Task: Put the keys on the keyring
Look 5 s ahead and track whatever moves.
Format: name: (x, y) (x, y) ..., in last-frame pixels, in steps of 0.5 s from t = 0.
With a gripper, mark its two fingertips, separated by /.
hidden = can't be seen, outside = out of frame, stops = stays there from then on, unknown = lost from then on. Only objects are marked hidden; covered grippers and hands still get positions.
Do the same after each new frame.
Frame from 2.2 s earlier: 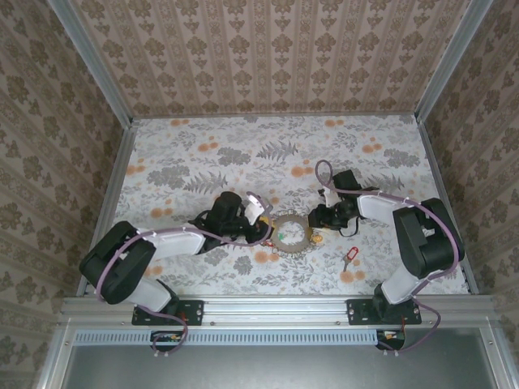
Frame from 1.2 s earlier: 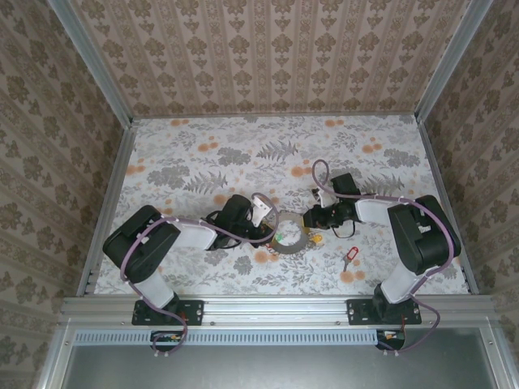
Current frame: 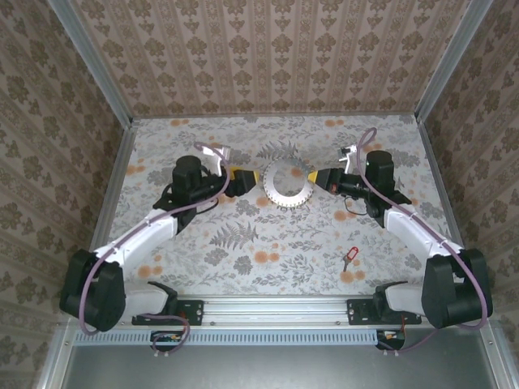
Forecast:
metal keyring disc with tagged keys: (288, 182) (287, 181) (286, 180) (285, 174) (285, 168) (284, 162) (284, 160) stops
robot's left gripper: (243, 171)/(257, 174) (261, 174)/(269, 175) (268, 171)/(271, 171) (270, 168)/(271, 168) (267, 157)/(267, 158) (263, 151)/(264, 152) stops
robot's right gripper: (310, 176)/(310, 177) (310, 174)/(311, 174) (308, 173)/(309, 173) (311, 170)/(314, 171) (333, 170)/(342, 167) (310, 194)/(313, 191) (300, 192)/(303, 188) (296, 190)/(298, 187) (296, 189)/(298, 187) (295, 187)/(298, 183) (297, 187)/(300, 183)

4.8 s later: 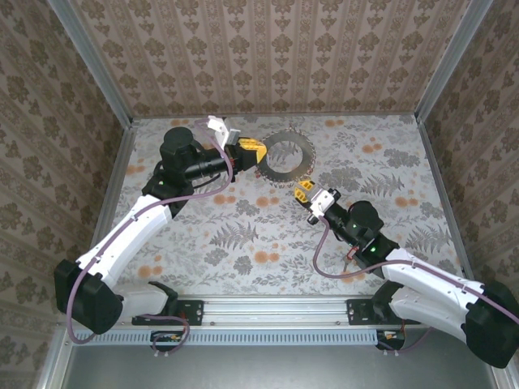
metal keyring disc with tagged keys: (285, 157) (286, 157) (286, 157) (286, 157) (287, 157) (287, 156) (284, 156) (281, 161) (281, 178) (281, 199) (282, 218)
robot's left gripper: (264, 147)/(264, 148) (264, 147)/(264, 148) (264, 148)/(265, 149) (264, 148)/(265, 149) (265, 148)/(265, 148) (265, 147)/(265, 148) (260, 143)/(261, 144) (258, 153)/(258, 153) (258, 178)/(262, 175) (254, 197)/(261, 191) (237, 183)/(247, 181)
robot's right gripper: (295, 187)/(299, 183) (297, 187)/(301, 183) (296, 186)/(300, 181) (296, 185)/(300, 181) (297, 181)/(299, 179) (298, 180)/(300, 179) (300, 178)/(301, 177) (302, 178)/(302, 178) (301, 178)/(302, 178) (301, 188)/(302, 188) (288, 201)/(288, 201)

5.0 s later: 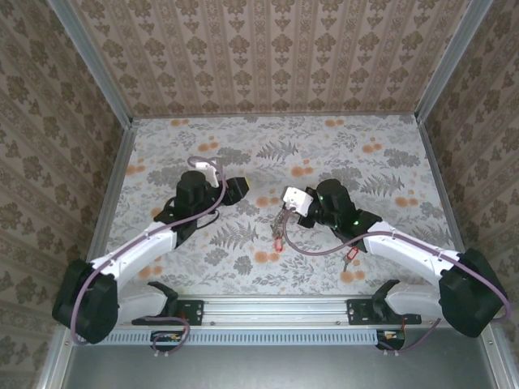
robot's left gripper: (238, 183)/(248, 181) (249, 186)/(255, 194) (266, 192)/(267, 201) (274, 203)/(274, 213) (282, 204)/(281, 213) (283, 205)/(283, 211) (284, 207)/(284, 211) (283, 208)/(283, 211) (280, 209)/(280, 214) (282, 205)/(282, 210) (283, 206)/(283, 206)

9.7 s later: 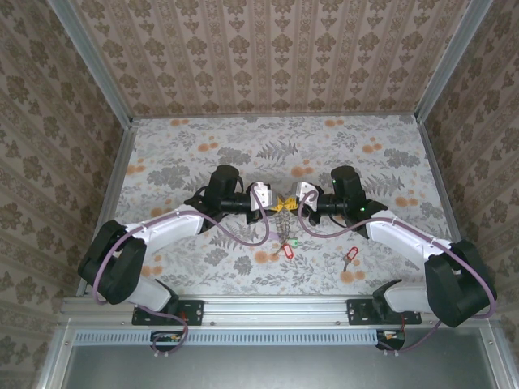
metal keyring disc with tagged keys: (283, 220) (282, 219) (280, 217) (276, 212) stops
key with red tag: (349, 258) (349, 258) (349, 258) (349, 258) (349, 258) (348, 256) (339, 245) (331, 235) (326, 229) stops
robot's left gripper: (282, 206)/(282, 207) (280, 205)/(280, 205) (279, 205)/(279, 205) (273, 199)/(273, 199) stops
robot's right gripper: (285, 205)/(285, 205) (287, 208)/(289, 199) (318, 193)/(325, 189) (350, 219)/(359, 223) (346, 247)/(355, 251) (346, 253)/(351, 254) (339, 241)/(340, 241) (321, 223)/(329, 223) stops

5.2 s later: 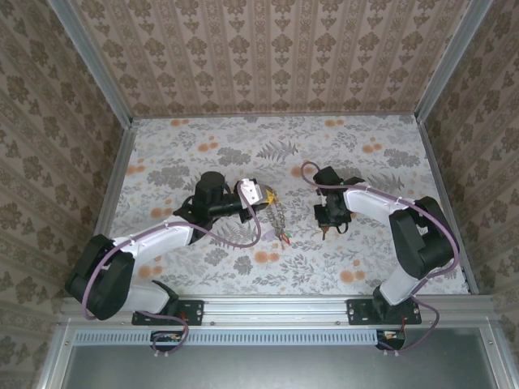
key with red tag: (326, 229) (326, 229) (326, 229) (326, 229) (326, 229) (326, 229) (315, 219) (306, 209) (308, 207) (319, 235) (307, 231)
robot's right gripper: (324, 224)/(327, 223) (323, 223)/(327, 222) (324, 223)/(327, 223) (324, 223)/(327, 223) (324, 223)/(327, 223) (324, 223)/(326, 223) (321, 215)/(322, 215) (305, 202)/(306, 201) (308, 200)/(309, 199) (317, 234)/(317, 234) (305, 222)/(306, 222)

